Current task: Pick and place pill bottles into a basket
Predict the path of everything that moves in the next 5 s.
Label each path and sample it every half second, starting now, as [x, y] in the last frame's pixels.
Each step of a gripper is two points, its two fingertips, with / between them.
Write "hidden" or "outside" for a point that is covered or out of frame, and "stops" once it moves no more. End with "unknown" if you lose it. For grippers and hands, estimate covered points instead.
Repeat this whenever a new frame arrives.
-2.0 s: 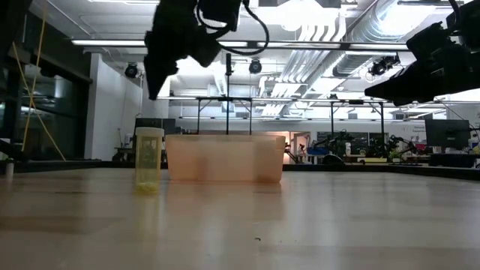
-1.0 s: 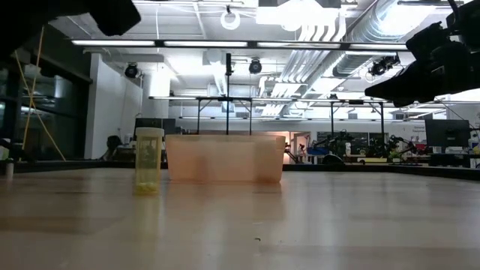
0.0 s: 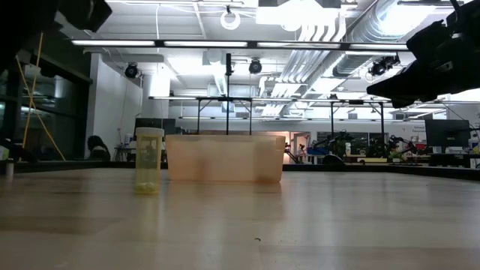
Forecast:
white pill bottle: hidden hidden hidden hidden [51, 141] [180, 72] [202, 83] [203, 113] [204, 136] hidden hidden
robot's left gripper: outside outside outside outside [45, 137]/[55, 132] [178, 72]/[179, 61] [201, 83]/[204, 75] [200, 111]/[203, 107] [202, 138]/[203, 135] [199, 149]/[201, 146] [201, 148]/[204, 146]

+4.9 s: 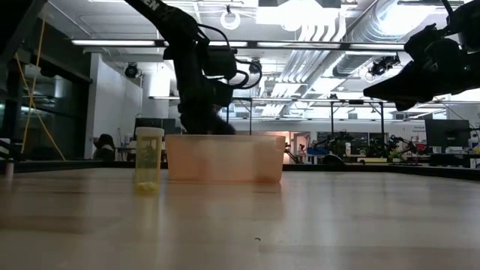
yellow pill bottle with white cap: [149, 160] [149, 160] [149, 160] [149, 160] [149, 160] [149, 160] [149, 160] [149, 160] [149, 160] [160, 147] hidden
robot's left gripper: [201, 148]/[204, 146] [207, 128]/[208, 127] [234, 88]/[225, 77] [223, 67]/[212, 57] [184, 93]/[180, 76] [161, 133]/[154, 127] [161, 152]/[155, 149] [155, 159]/[150, 157] [156, 159]/[152, 157] [182, 126]/[178, 120] [235, 91]/[237, 85]

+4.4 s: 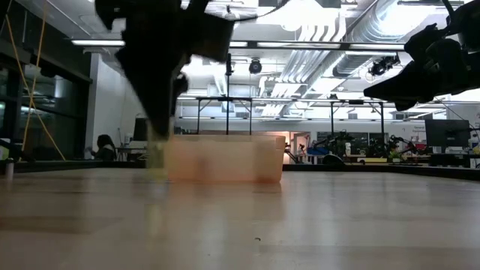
robot's left gripper: [169, 141]/[164, 137] [228, 90]/[230, 84] [236, 117]/[240, 113] [233, 153]/[237, 151] [238, 152]/[242, 150] [284, 109]/[288, 101] [278, 63]/[278, 59] [168, 47]/[167, 45] [122, 46]/[120, 44] [115, 55]/[113, 53] [108, 62]/[103, 59]
robot's right gripper: [364, 95]/[364, 95] [364, 95]/[364, 95] [364, 95]/[364, 95] [364, 97]/[364, 97] [364, 97]/[364, 97] [364, 97]/[364, 97] [364, 99]/[364, 99] [365, 92]/[365, 92] [366, 83]/[366, 83] stops

